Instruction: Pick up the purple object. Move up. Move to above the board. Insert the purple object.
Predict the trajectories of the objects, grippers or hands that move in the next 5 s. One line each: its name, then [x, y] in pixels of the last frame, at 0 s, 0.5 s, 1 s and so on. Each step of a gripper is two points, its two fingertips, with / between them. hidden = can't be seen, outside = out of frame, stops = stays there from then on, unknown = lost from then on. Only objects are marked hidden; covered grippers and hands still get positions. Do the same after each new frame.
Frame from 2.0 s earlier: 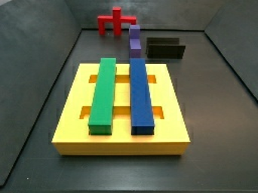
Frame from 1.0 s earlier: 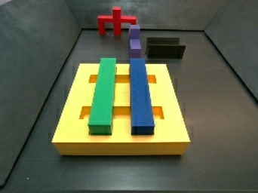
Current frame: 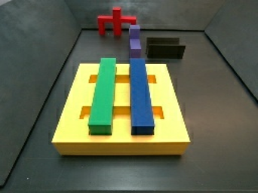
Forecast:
robot gripper: outside outside outside [128, 15]/[141, 26] [133, 22]/[140, 34] [135, 27]/[136, 39] [137, 31]/[138, 42] [136, 31]/[137, 42] [134, 32]/[135, 40] [133, 34]/[134, 38] [132, 33]/[133, 37]

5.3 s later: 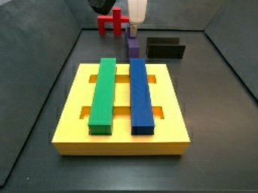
purple three-legged block: [132, 42] hidden hidden hidden hidden hidden hidden hidden [133, 28] [124, 48] [117, 71]
robot gripper: [132, 33]/[133, 37] outside outside outside outside outside outside outside [117, 13]/[150, 13] [108, 36]/[138, 36] [103, 63]/[130, 63]

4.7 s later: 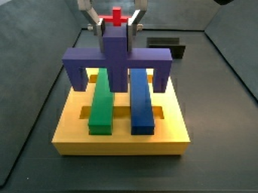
purple three-legged block: [117, 61] [118, 78] [120, 78] [122, 78] [119, 85] [119, 91] [119, 92] [122, 91] [120, 93] [120, 96] [122, 93]
robot gripper: [102, 51]/[130, 51] [104, 70]/[130, 71] [106, 70]/[132, 70] [108, 70]/[134, 70] [105, 77]/[131, 78] [106, 83]/[130, 84] [106, 85]/[131, 86] [110, 85]/[134, 85] [107, 87]/[131, 88] [107, 91]/[132, 91] [110, 89]/[134, 88]

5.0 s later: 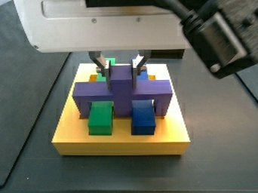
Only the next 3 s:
purple three-legged block: [122, 93] [123, 93] [119, 92] [119, 94] [120, 94] [120, 96] [119, 100]
robot gripper: [110, 89]/[134, 88] [112, 88]/[137, 87] [105, 86]/[129, 85] [105, 88]/[130, 88] [106, 88]/[131, 88] [106, 91]/[130, 90] [107, 95]/[130, 95]

